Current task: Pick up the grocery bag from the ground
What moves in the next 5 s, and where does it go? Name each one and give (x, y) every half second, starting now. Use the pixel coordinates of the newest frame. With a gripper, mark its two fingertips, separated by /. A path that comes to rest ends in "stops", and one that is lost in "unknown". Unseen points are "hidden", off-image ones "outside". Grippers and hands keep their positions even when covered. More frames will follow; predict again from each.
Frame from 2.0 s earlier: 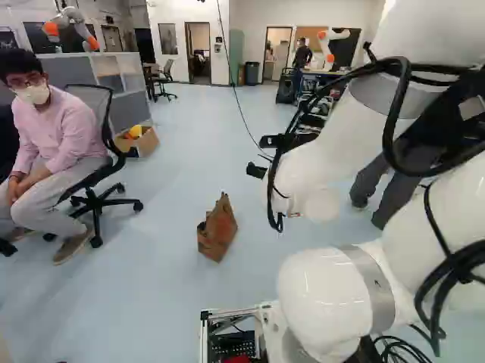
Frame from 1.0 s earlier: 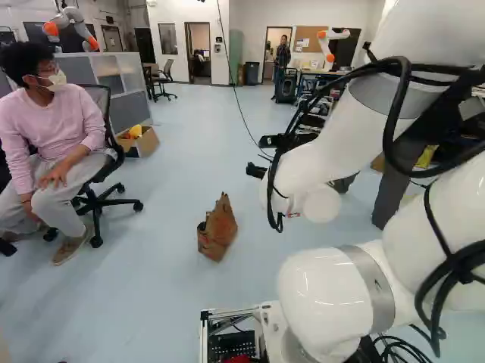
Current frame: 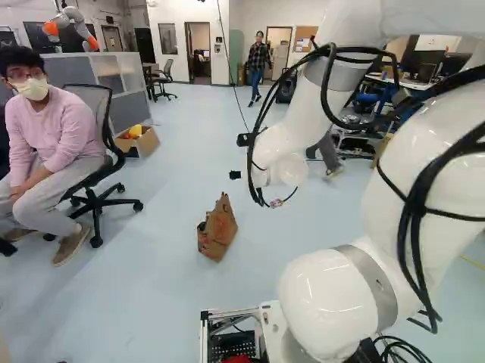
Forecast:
robot's right gripper: (233, 176)/(263, 173) (230, 175)/(257, 184) (220, 184)/(247, 193) (210, 187)/(237, 193) (206, 182)/(232, 188) (203, 179)/(227, 184) (203, 183)/(225, 189) (207, 192)/(227, 196) (210, 201)/(230, 205) (210, 208)/(230, 212) (209, 213)/(228, 218)

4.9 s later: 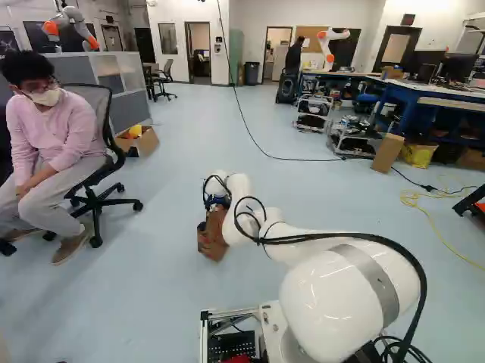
brown paper grocery bag: (217, 231) (217, 233) (217, 234) (217, 228) (215, 211) (213, 200) (213, 185) (216, 169) (217, 160) stops
robot's right gripper: (209, 213)/(228, 217) (211, 214)/(227, 218) (218, 218)/(219, 218) (216, 212)/(217, 212) (211, 196)/(212, 197) (209, 185)/(209, 185) (212, 171)/(212, 172) (215, 154)/(215, 154) (216, 142)/(217, 142) stops

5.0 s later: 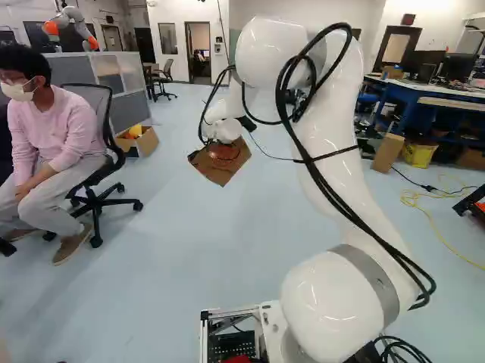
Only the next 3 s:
brown paper grocery bag: (221, 160) (227, 160) (236, 160) (247, 163) (255, 167) (259, 170) (263, 172)
robot's right gripper: (219, 143)/(220, 143) (226, 141)/(226, 142) (235, 141)/(235, 141) (246, 144)/(247, 144) (256, 150)/(256, 150) (261, 157)/(262, 157) (264, 162)/(265, 162)

